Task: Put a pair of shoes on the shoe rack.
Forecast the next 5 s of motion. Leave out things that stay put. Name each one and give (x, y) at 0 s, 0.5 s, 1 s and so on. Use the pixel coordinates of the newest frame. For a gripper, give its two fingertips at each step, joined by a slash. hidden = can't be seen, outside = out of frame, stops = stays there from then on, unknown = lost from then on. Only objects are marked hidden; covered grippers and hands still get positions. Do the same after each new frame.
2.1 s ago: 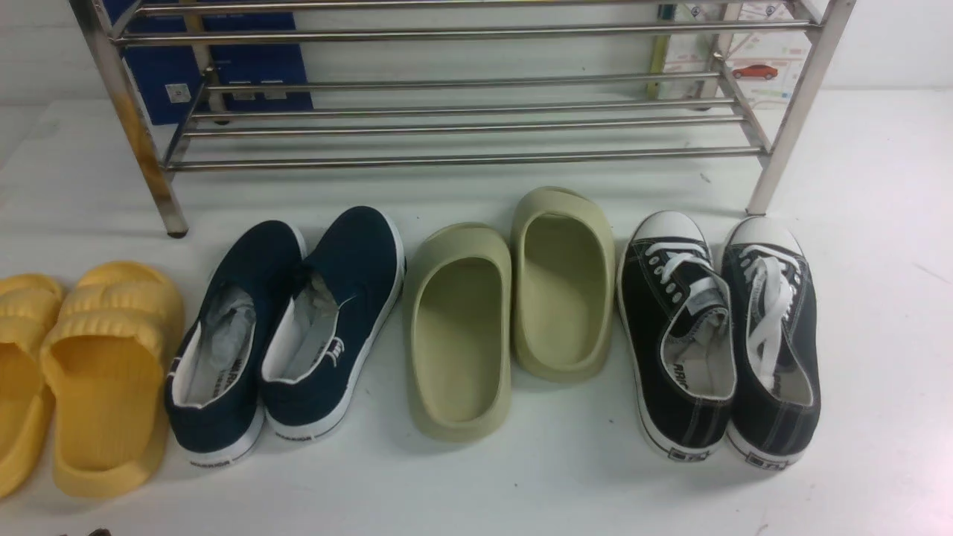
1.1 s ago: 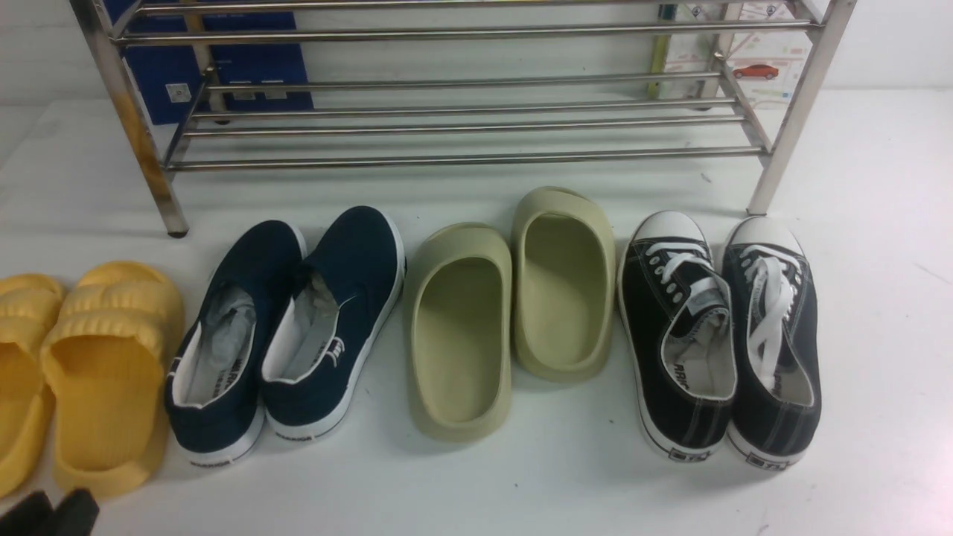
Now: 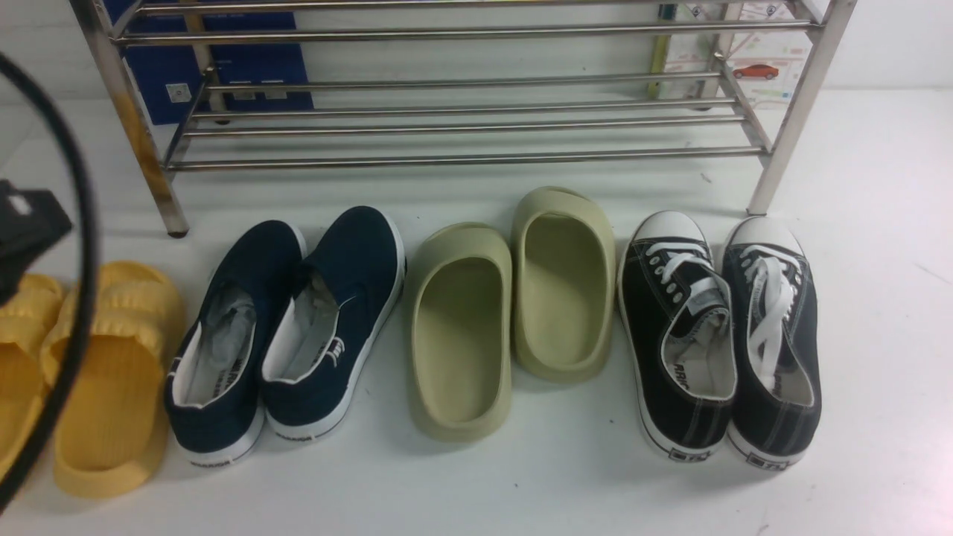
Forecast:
navy slip-on shoe: (235, 342) (235, 342) (235, 342) (235, 342) (234, 341) (231, 322) (236, 242) (275, 167) (287, 131) stops
robot's left gripper: (27, 214)/(64, 193) (177, 294)/(211, 280) (189, 331)/(236, 319) (183, 343)/(231, 331) (183, 381)/(225, 370) (183, 339)/(186, 338) (181, 267)/(185, 265) (241, 174)/(244, 173) (256, 147)/(261, 145) (222, 135)/(275, 116) (195, 132)/(252, 110)

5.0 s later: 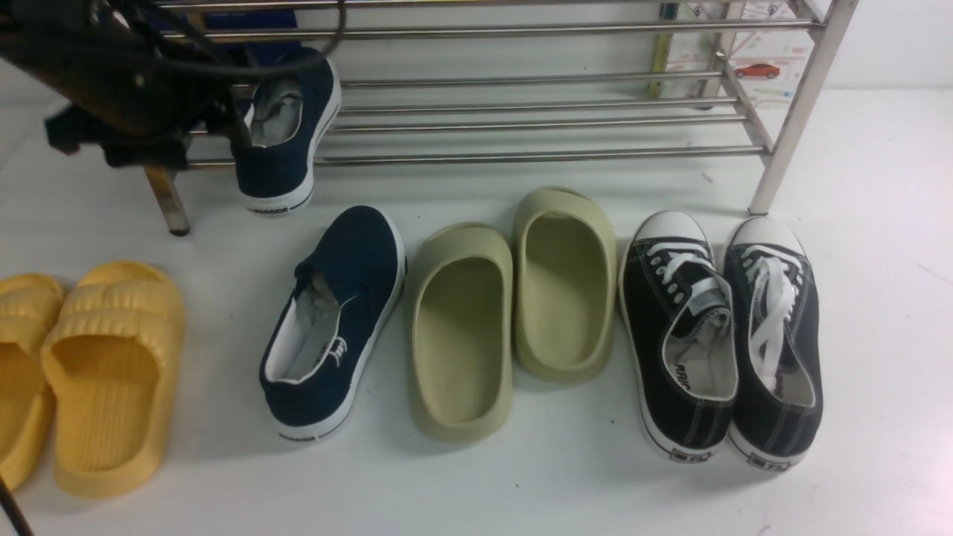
navy slip-on shoe: (334, 323) (334, 323) (334, 323) (334, 323) (334, 323) (335, 325) (340, 306) (347, 242) (358, 169) (363, 137) (365, 132)
robot's left gripper: (195, 132)/(252, 110) (292, 195)/(292, 195) (297, 170)/(297, 170) (272, 152)/(295, 143) (201, 221)/(254, 207) (285, 383)/(328, 369) (297, 336)/(300, 335) (316, 283)/(318, 283) (344, 200)/(346, 199) (340, 160)/(341, 160) (330, 143)/(340, 138)

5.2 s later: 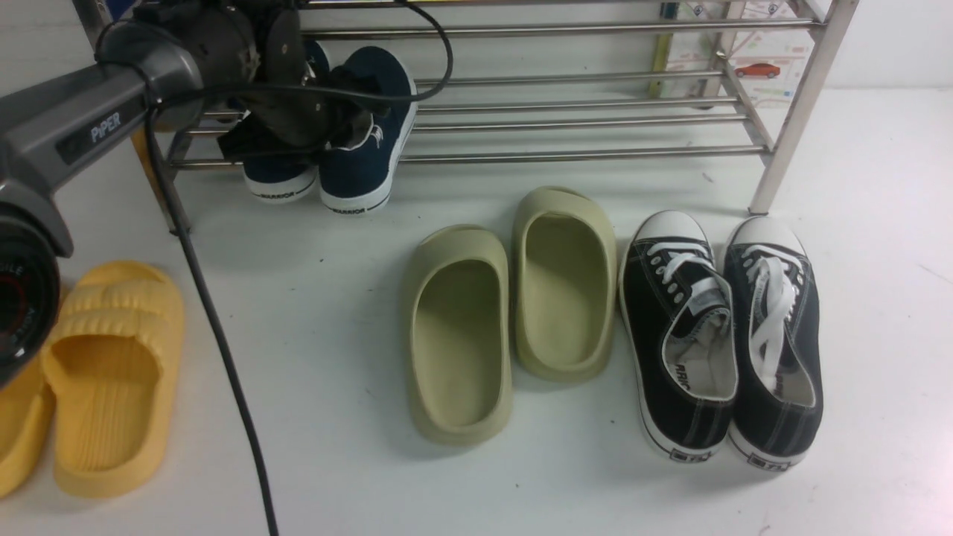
robot's left gripper: (326, 137)/(349, 126) (295, 94)/(331, 79) (375, 192)/(375, 192) (367, 170)/(367, 170) (365, 164)/(365, 164) (310, 99)/(353, 86) outside outside outside outside outside

